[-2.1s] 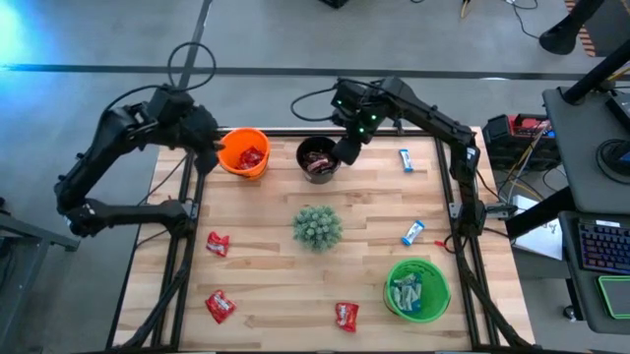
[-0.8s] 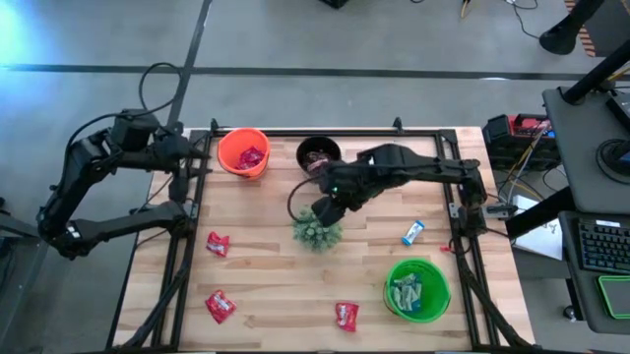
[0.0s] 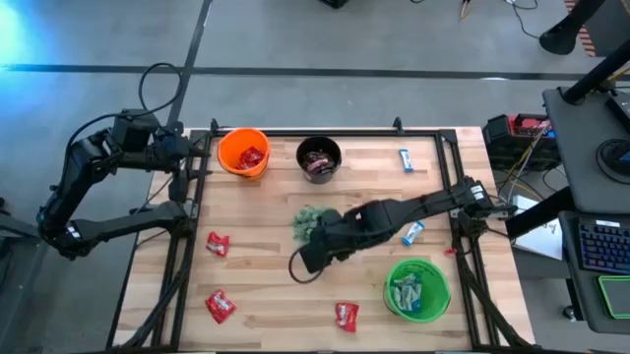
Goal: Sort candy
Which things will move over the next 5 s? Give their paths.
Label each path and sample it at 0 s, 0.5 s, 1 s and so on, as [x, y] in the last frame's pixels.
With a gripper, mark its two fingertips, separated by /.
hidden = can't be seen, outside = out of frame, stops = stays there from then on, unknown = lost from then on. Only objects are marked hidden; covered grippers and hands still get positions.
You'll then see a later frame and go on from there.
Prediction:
red candy packet: [346, 316] [346, 316] [346, 316] [346, 316] [347, 316] [347, 319] [343, 324] [337, 316] [332, 304] [327, 277] [321, 228]
robot's right gripper: [318, 259]/[329, 254] [315, 282]/[328, 278] [324, 291]/[338, 289] [324, 311]/[337, 307] [337, 314]/[351, 311] [339, 316]/[352, 313] [337, 322]/[349, 318] [342, 316]/[343, 316] [333, 304]/[334, 304] [327, 270]/[328, 270] [316, 220]/[316, 219]

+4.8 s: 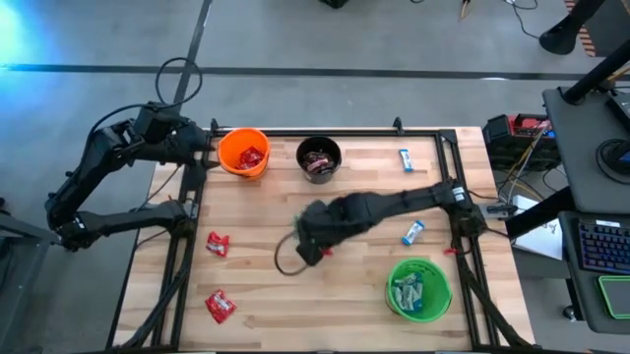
red candy packet: [324, 246] [317, 202] [294, 165] [281, 150] [278, 148] [277, 149] [276, 150] stops
robot's left gripper: [216, 151]/[220, 163] [222, 150]/[226, 162] [241, 134]/[244, 146] [259, 135]/[261, 145] [269, 137]/[270, 146] [276, 145]/[274, 154] [277, 147]/[275, 152] [276, 150]/[275, 151] stops
robot's right gripper: [321, 240]/[322, 239] [312, 195]/[312, 195] [295, 167]/[296, 167] [280, 147]/[280, 147] [278, 143]/[279, 143] [276, 145]/[276, 145] [275, 146]/[275, 146] stops

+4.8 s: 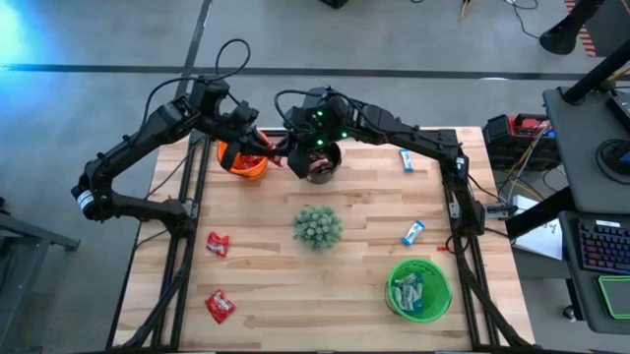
red candy packet: [274, 153] [272, 154] [271, 154] [266, 157] [259, 150] [238, 139] [231, 139] [230, 140] stops
robot's left gripper: [273, 153]/[273, 153] [271, 154]/[271, 154] [269, 154]/[269, 154] [265, 158]/[265, 158] [265, 153]/[265, 153] [238, 134]/[238, 134] [235, 141]/[235, 141] [230, 134]/[233, 140] stops
robot's right gripper: [275, 150]/[275, 149] [274, 150]/[274, 148] [272, 148]/[273, 146] [278, 148]/[279, 147] [279, 138]/[280, 137] [302, 152]/[302, 150] [332, 165]/[332, 163] [348, 145]/[349, 144] [365, 133]/[366, 131] [380, 123]/[381, 122] [400, 127]/[402, 126]

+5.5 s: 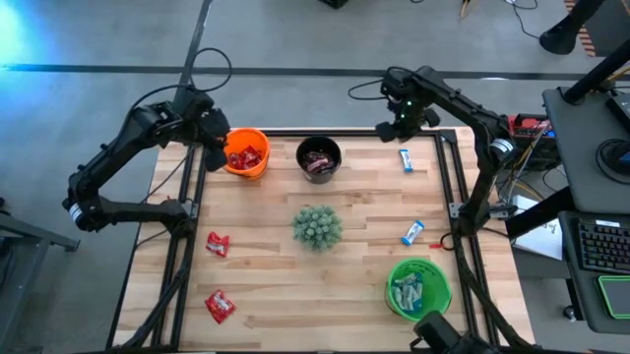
robot's right gripper: [402, 142]/[403, 142] [387, 142]/[389, 142] [390, 147]/[391, 146] [387, 144]/[388, 144] [382, 140]/[383, 140] [380, 140]/[382, 140] [374, 145]/[379, 143] [392, 154]/[401, 150] [400, 162]/[409, 158] stops

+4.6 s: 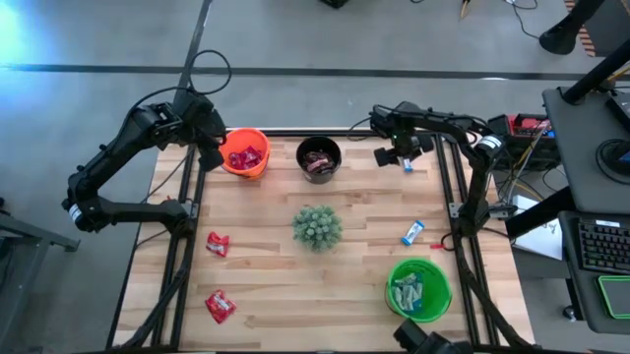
blue and white candy bar: [406, 160] [406, 160] [406, 160] [407, 161] [405, 160] [407, 161] [410, 160] [408, 162] [409, 185] hidden hidden
robot's right gripper: [400, 163]/[410, 160] [399, 164]/[409, 161] [400, 162]/[410, 160] [404, 164]/[413, 162] [402, 166]/[411, 164] [407, 167]/[407, 167] [412, 166]/[412, 166] [407, 163]/[407, 163] [404, 184]/[404, 184] [413, 221]/[413, 221] [431, 263]/[431, 263]

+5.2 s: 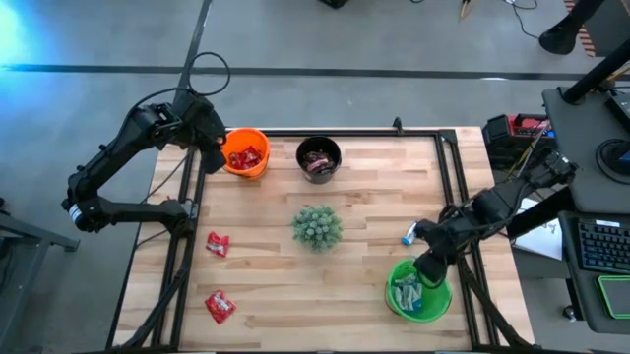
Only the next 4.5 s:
robot's left gripper: [217, 140]/[221, 148] [216, 140]/[221, 147] [211, 146]/[216, 153] [210, 149]/[215, 156] [210, 152]/[216, 158] [218, 155]/[224, 161] [218, 148]/[229, 156] [203, 171]/[215, 175] [204, 198]/[210, 208] [203, 207]/[209, 217]
robot's right gripper: [428, 274]/[428, 274] [429, 296]/[429, 296] [430, 301]/[432, 298] [428, 303]/[434, 295] [424, 299]/[428, 290] [427, 281]/[432, 272] [424, 261]/[431, 252] [412, 226]/[422, 221] [409, 212]/[419, 208] [407, 214]/[417, 209]

